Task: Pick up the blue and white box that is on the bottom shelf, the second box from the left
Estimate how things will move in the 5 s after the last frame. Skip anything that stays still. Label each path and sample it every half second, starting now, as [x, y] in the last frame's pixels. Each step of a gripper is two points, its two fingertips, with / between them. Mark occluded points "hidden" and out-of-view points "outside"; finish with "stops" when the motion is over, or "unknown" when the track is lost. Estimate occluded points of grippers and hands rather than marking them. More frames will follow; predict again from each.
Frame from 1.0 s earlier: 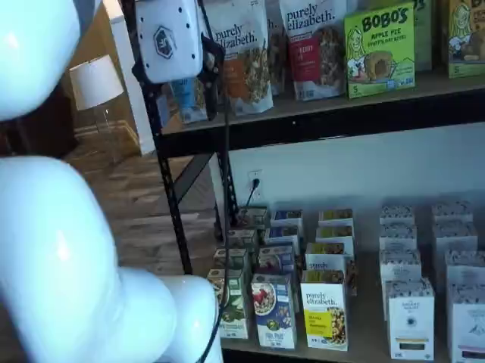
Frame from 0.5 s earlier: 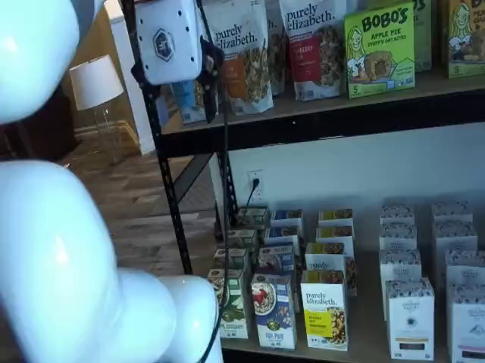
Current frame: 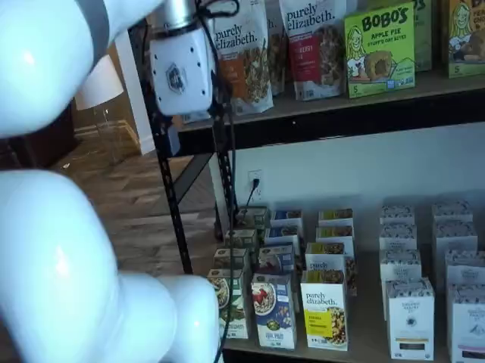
gripper: [176, 147]/[218, 144] [186, 179]/[225, 177] [190, 197]/[228, 196] [202, 220]/[238, 219] [215, 242]/[250, 241] [222, 256]/[256, 256] [224, 265]/[258, 266] [227, 276]/[259, 277] [228, 282]/[259, 281] [232, 278]/[262, 277] [237, 273]/[266, 272]

